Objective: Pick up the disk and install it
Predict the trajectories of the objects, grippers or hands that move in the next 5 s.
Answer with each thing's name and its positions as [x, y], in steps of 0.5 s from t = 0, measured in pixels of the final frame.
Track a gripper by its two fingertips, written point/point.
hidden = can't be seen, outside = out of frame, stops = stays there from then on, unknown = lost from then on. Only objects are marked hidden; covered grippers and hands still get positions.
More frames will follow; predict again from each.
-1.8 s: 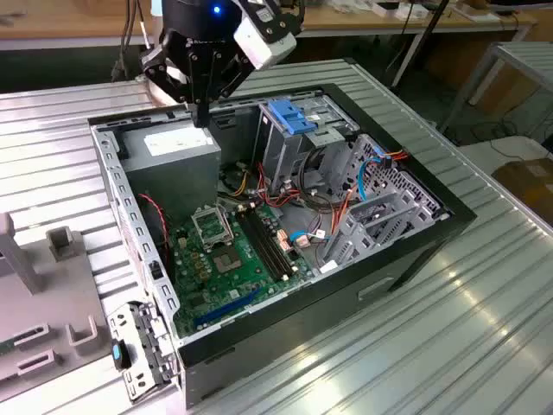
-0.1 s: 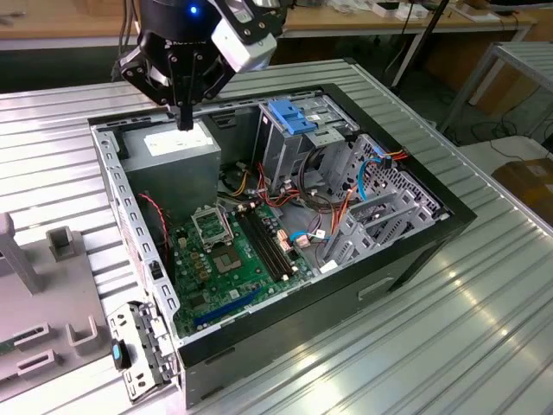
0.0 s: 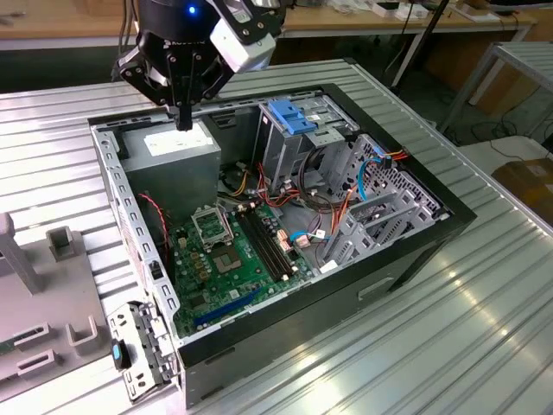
black robot gripper: [181, 130]/[188, 129] [177, 130]/[185, 129] [172, 131]/[181, 130] [168, 132]/[175, 131] [163, 133]/[170, 132] [158, 134]/[165, 133] [151, 136]/[159, 135] [143, 137]/[152, 136] [135, 139]/[143, 138] [126, 140]/[134, 139] [117, 142]/[125, 141]

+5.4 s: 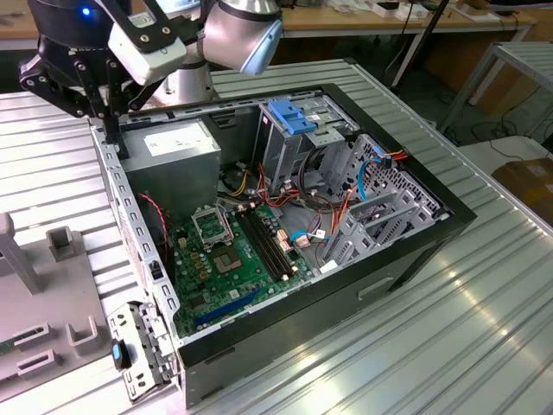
black robot gripper: [110, 144]/[118, 142] [91, 147]/[100, 145] [72, 150]/[82, 148] [58, 153]/[68, 151] [47, 155]/[57, 153] [35, 157]/[45, 155] [24, 159]/[34, 157] [15, 160]/[25, 158] [10, 161]/[21, 159] [9, 161]/[20, 159] [5, 162]/[15, 160]

